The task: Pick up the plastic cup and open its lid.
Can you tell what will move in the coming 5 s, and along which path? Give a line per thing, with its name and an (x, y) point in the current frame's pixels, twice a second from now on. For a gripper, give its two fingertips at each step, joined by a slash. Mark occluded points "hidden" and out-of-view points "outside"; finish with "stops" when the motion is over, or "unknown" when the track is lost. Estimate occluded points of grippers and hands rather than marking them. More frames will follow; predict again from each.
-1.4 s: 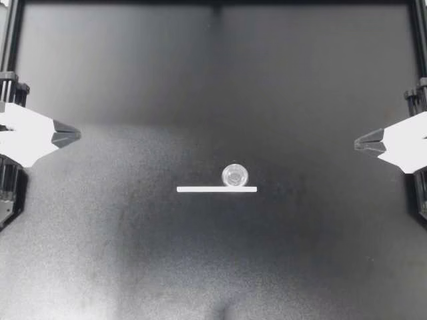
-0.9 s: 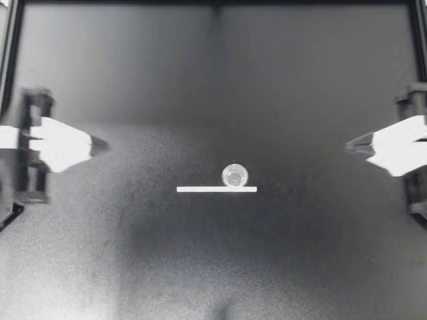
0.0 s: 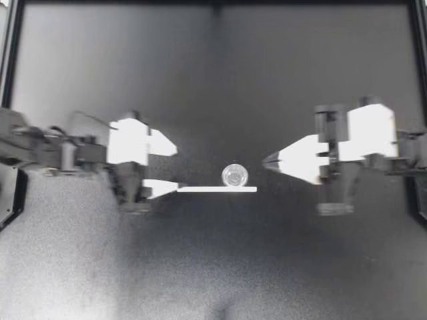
clear plastic cup with lid: (235, 176) (235, 176) (235, 176) (234, 176) (232, 176) (231, 175) (225, 170) (216, 161) (212, 156) stops
robot's left gripper: (178, 151)/(179, 189) (206, 158)/(207, 194) (217, 160)/(218, 195) (226, 158)/(227, 193) (228, 158)/(230, 192) (229, 164)/(230, 188) (227, 166)/(228, 185) (214, 154)/(213, 177) (210, 152)/(208, 175) (210, 148)/(209, 171) (212, 153)/(209, 176)
robot's right gripper: (272, 167)/(272, 162) (245, 176)/(245, 172) (242, 180)/(242, 175) (244, 181)/(244, 176) (250, 177)/(250, 172) (250, 177)/(250, 172) (250, 167)/(250, 163) (259, 149)/(259, 149) (254, 167)/(254, 133) (237, 172)/(235, 148) (237, 155)/(241, 127)

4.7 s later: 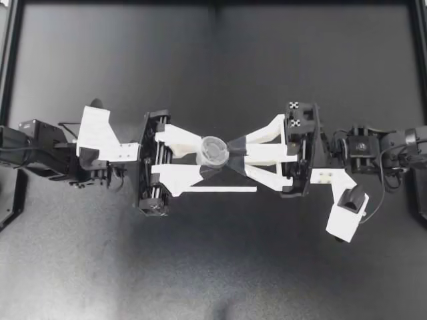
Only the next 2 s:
clear plastic cup with lid: (213, 153) (215, 159) (214, 163) (210, 164) (207, 167)
robot's left gripper: (210, 148)/(208, 171) (213, 161)/(210, 184) (212, 160)/(209, 183) (207, 159)/(204, 182) unknown
robot's right gripper: (234, 169)/(234, 144) (252, 136)/(265, 104) (255, 161)/(261, 130) (254, 189)/(253, 153) unknown

